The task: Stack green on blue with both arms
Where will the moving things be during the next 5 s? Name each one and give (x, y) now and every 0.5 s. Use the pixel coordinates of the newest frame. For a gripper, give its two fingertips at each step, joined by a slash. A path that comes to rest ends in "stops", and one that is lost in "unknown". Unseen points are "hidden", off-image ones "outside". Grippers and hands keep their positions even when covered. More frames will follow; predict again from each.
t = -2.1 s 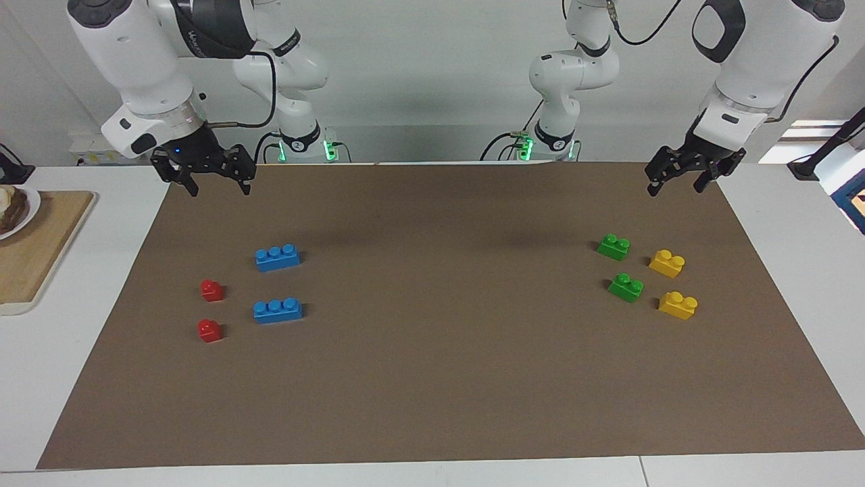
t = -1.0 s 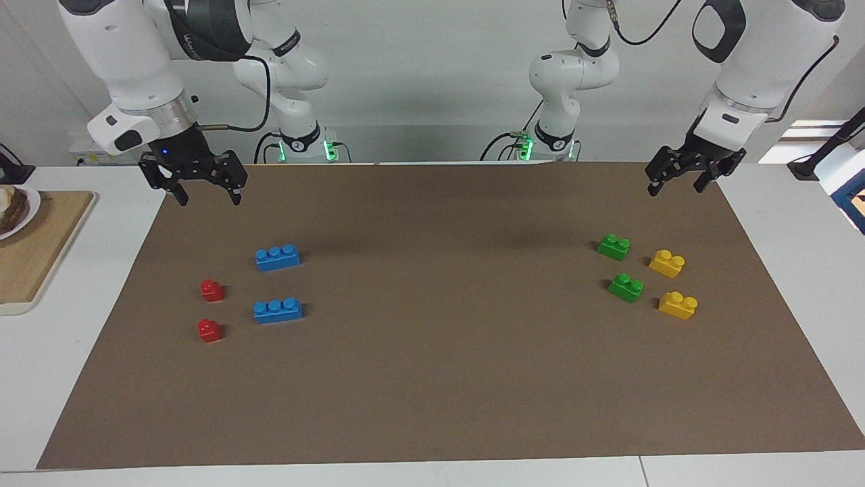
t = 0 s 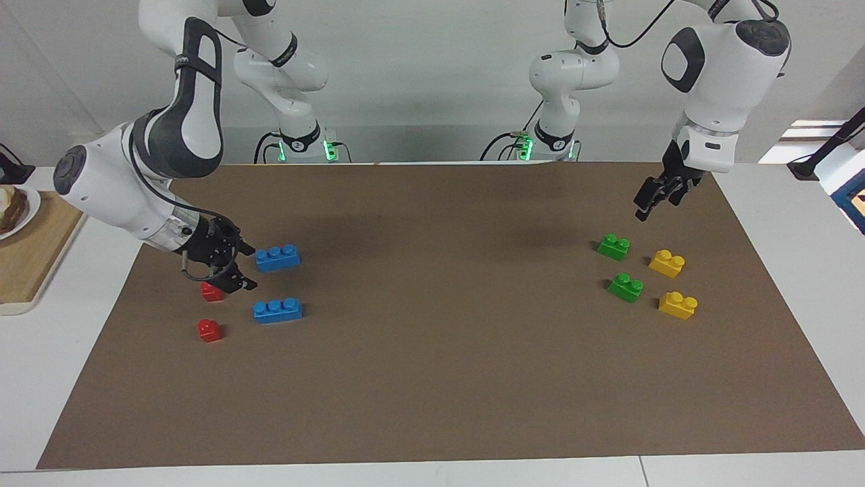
long blue brick: (277, 311) (277, 311) (277, 311) (277, 311) (277, 311) (279, 312) (283, 315) (339, 314) (415, 299) (452, 281) (446, 285)
green brick: (626, 287) (626, 287) (626, 287) (626, 287) (625, 287) (624, 287) (624, 287) (625, 287) (614, 280) (566, 262) (499, 248)
robot's left gripper: (643, 218)/(673, 203) (635, 246)/(658, 226) (637, 283)/(651, 260) (642, 298)/(651, 273) (635, 307)/(643, 281) (634, 306)/(641, 279) (632, 305)/(639, 281) (632, 302)/(635, 290) (634, 298)/(637, 287) (574, 275)/(574, 262) (509, 262)/(508, 250)
robot's right gripper: (252, 255)/(254, 287) (252, 278)/(252, 311) (251, 290)/(250, 323) (256, 301)/(255, 332) (261, 302)/(262, 333) (266, 308)/(266, 333) (271, 318)/(271, 329) (334, 310)/(331, 325) (418, 295)/(416, 309) (439, 279)/(440, 292) (433, 284)/(434, 296)

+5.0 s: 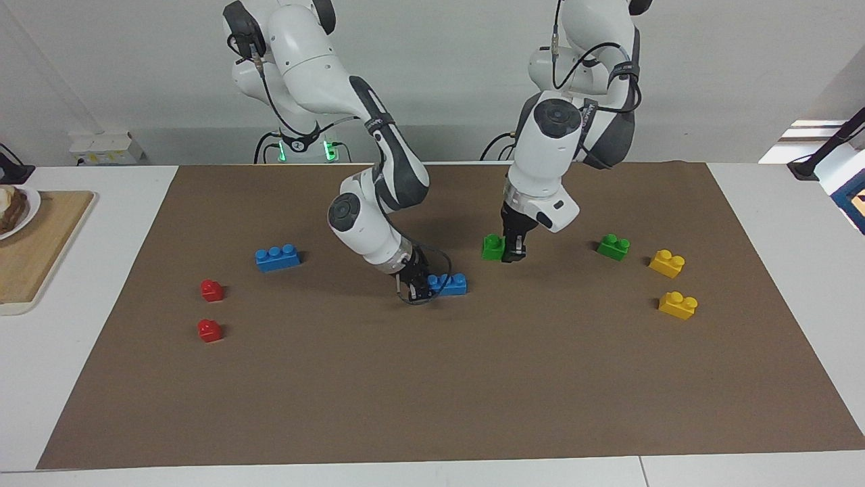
green brick: (496, 248) (468, 250) (456, 269) (455, 275) stops
robot's left gripper: (507, 262)/(506, 250) (479, 263)/(476, 251) (467, 280)/(464, 269) (467, 285)/(465, 275) (463, 288)/(461, 278) (461, 289)/(459, 274) (481, 279)/(478, 250) (521, 268)/(522, 237) (585, 275)/(597, 245) (648, 247)/(680, 228) (651, 214)/(693, 205)
robot's right gripper: (433, 284)/(434, 296) (434, 286)/(434, 297) (433, 286)/(434, 297) (434, 286)/(434, 297) (434, 286)/(434, 297) (433, 285)/(433, 298) (429, 276)/(429, 307) (409, 284)/(406, 316) (353, 287)/(354, 319) (304, 277)/(324, 299) (263, 265)/(298, 272)

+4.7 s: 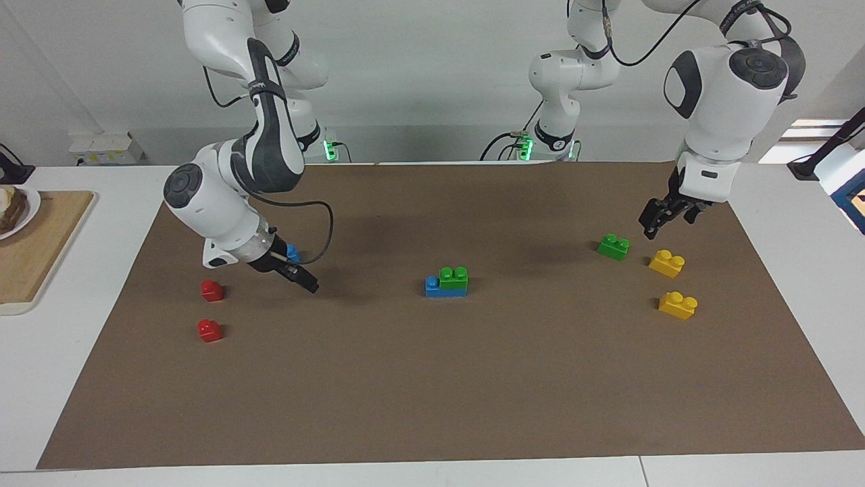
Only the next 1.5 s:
robot's left gripper: (652, 232)/(690, 218) (652, 204)/(695, 197) (654, 193)/(698, 187) (649, 192)/(691, 187)
robot's right gripper: (286, 273)/(313, 288) (247, 257)/(287, 260) (228, 197)/(272, 197) (207, 194)/(255, 193)

